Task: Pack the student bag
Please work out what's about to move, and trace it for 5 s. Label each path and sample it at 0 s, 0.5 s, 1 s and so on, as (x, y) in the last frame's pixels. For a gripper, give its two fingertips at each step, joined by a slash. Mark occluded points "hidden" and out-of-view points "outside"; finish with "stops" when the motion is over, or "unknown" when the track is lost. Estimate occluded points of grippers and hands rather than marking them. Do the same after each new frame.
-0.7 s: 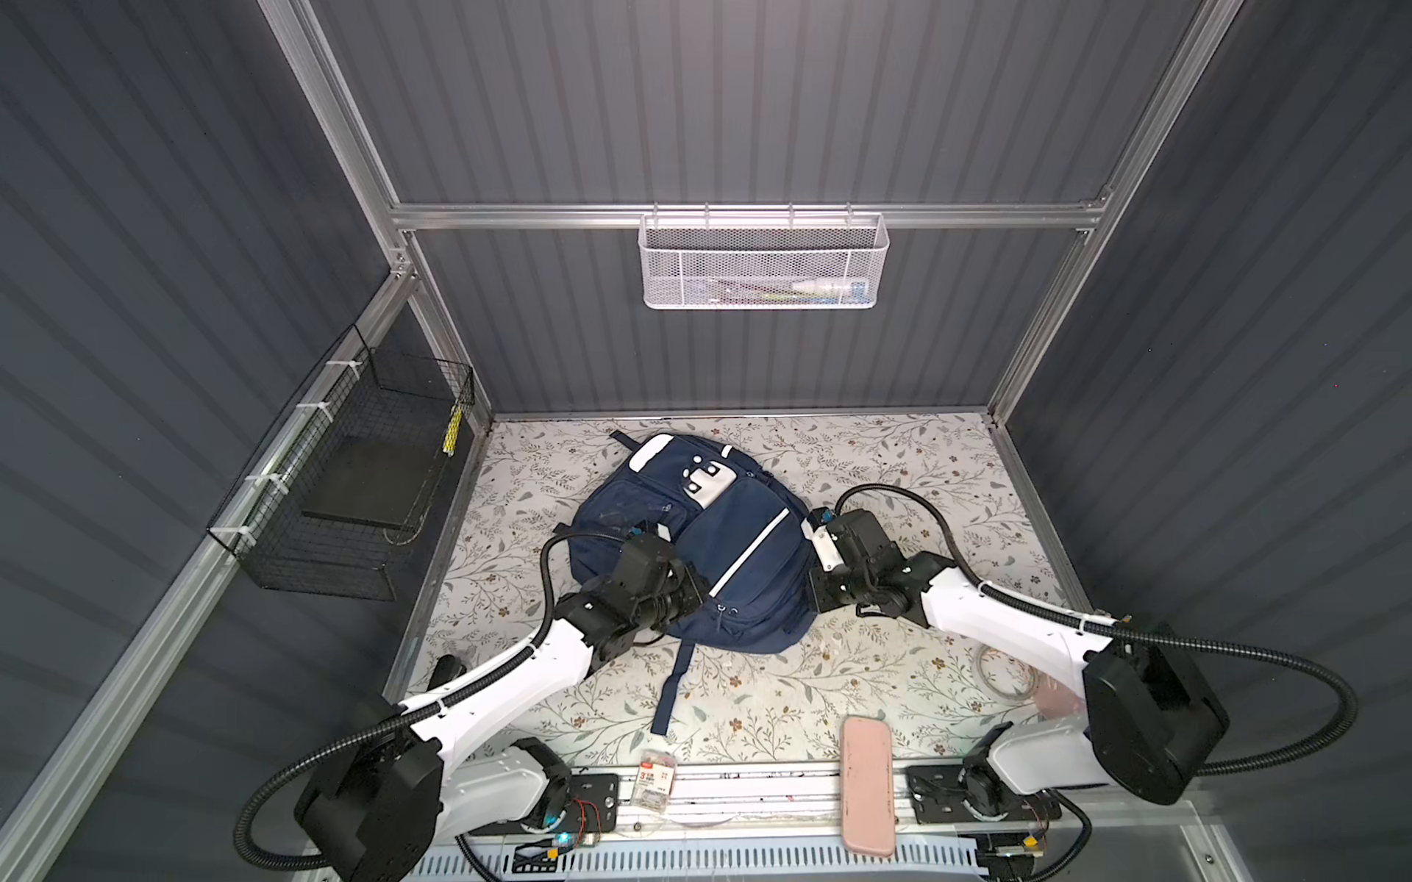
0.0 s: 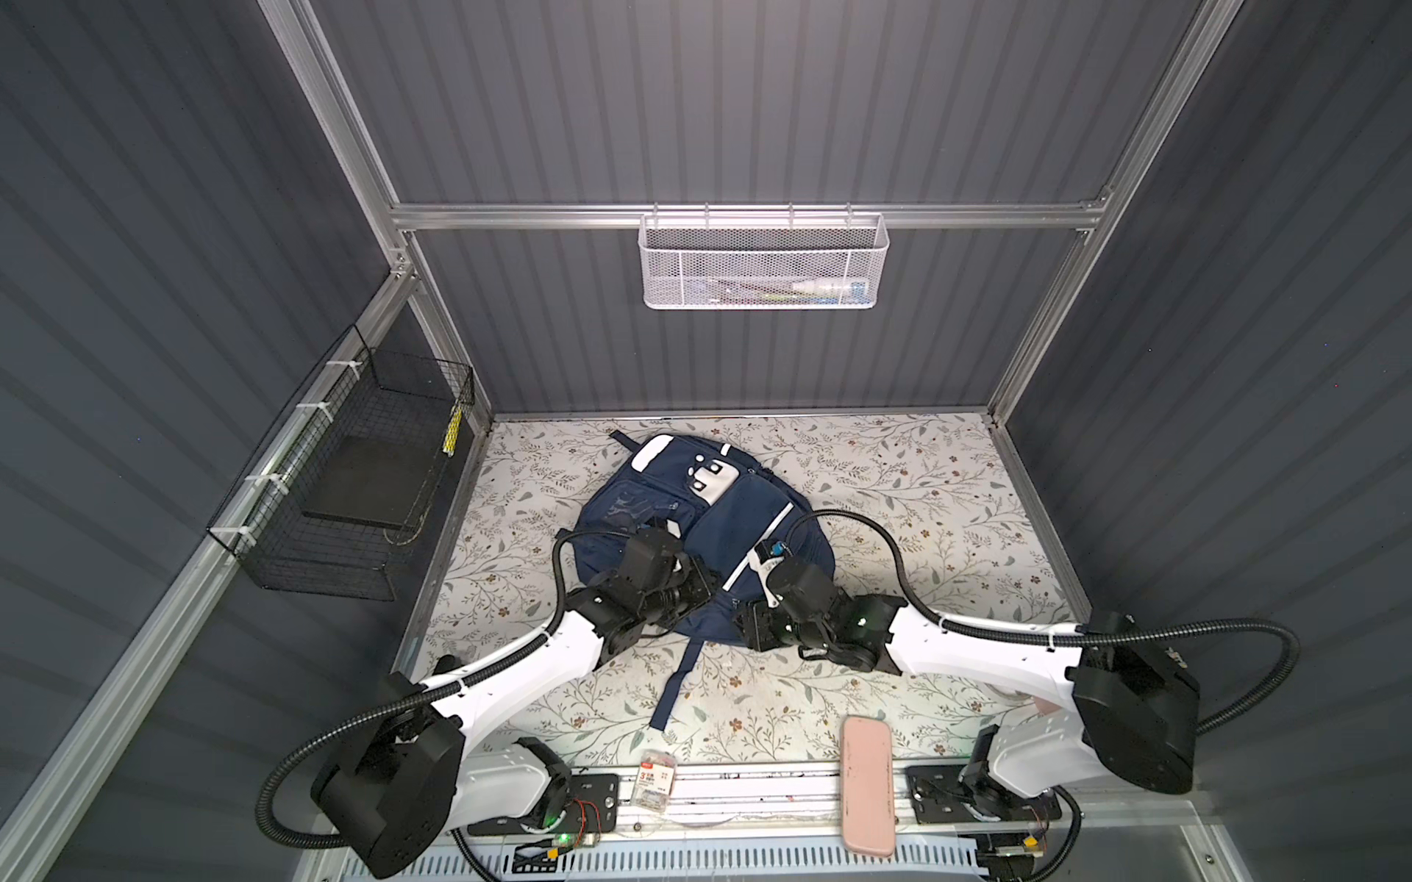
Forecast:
left gripper: (710, 582)/(706, 593) (712, 581)/(708, 592) (711, 584)/(707, 595) (710, 584)/(706, 595) (709, 587)/(704, 599) (694, 587)/(688, 600) (655, 580)/(655, 594) (657, 579)/(657, 591) (677, 575)/(675, 586) (697, 553)/(695, 569) (642, 538)/(651, 551)
right gripper: (741, 628)/(739, 617) (740, 622)/(739, 611) (743, 621)/(743, 610) (770, 609)/(770, 598) (804, 582)/(804, 571) (804, 558)/(803, 547) (732, 600)/(729, 589) (715, 620)/(711, 609) (748, 599)/(744, 588) (812, 553)/(810, 540) (866, 563)/(870, 543)

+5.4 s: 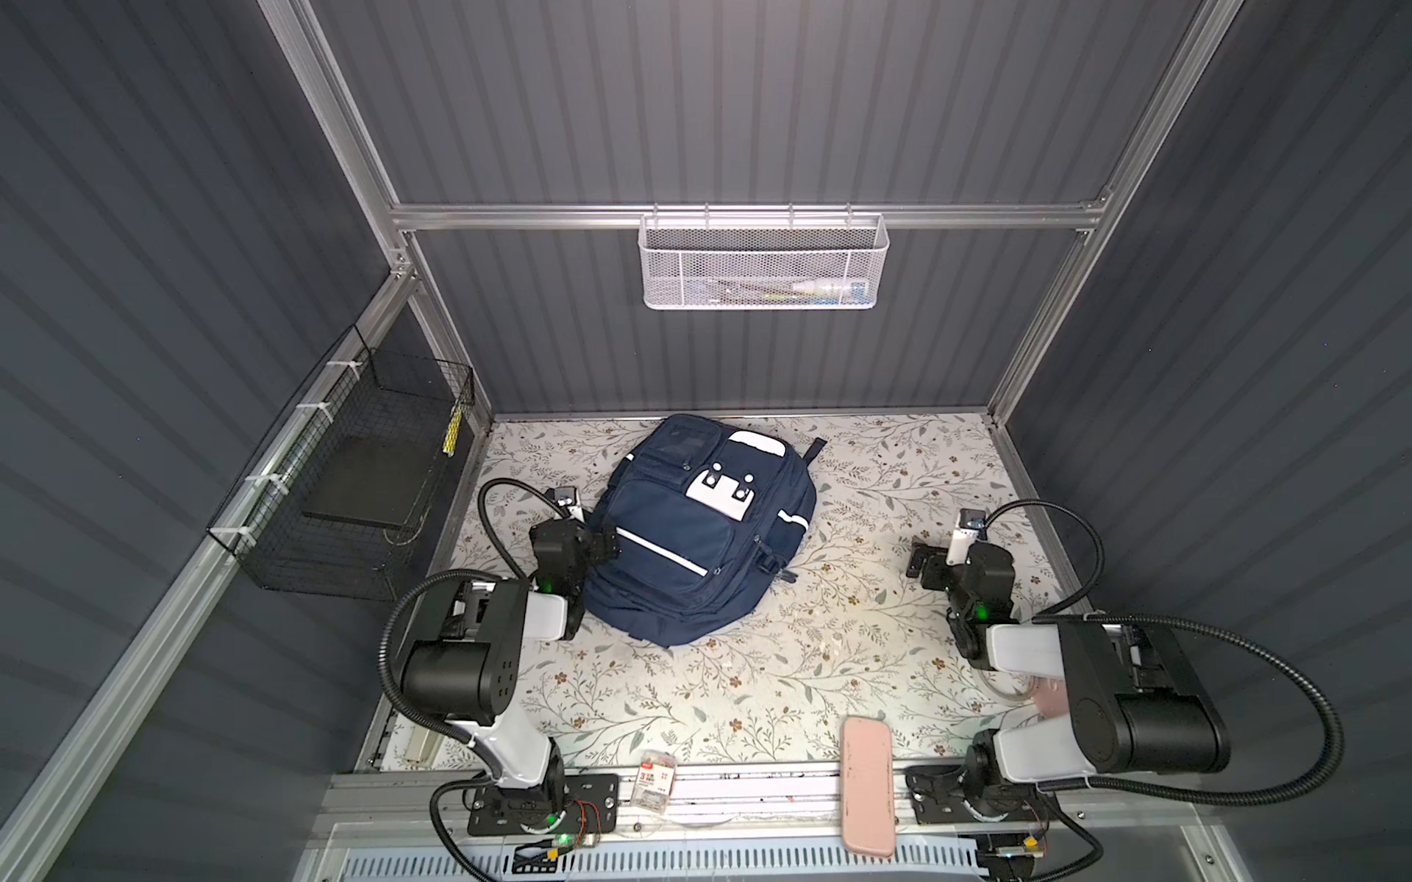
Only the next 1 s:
right gripper: (909, 571)/(918, 545) (913, 558)/(922, 527) (907, 549)/(911, 512)

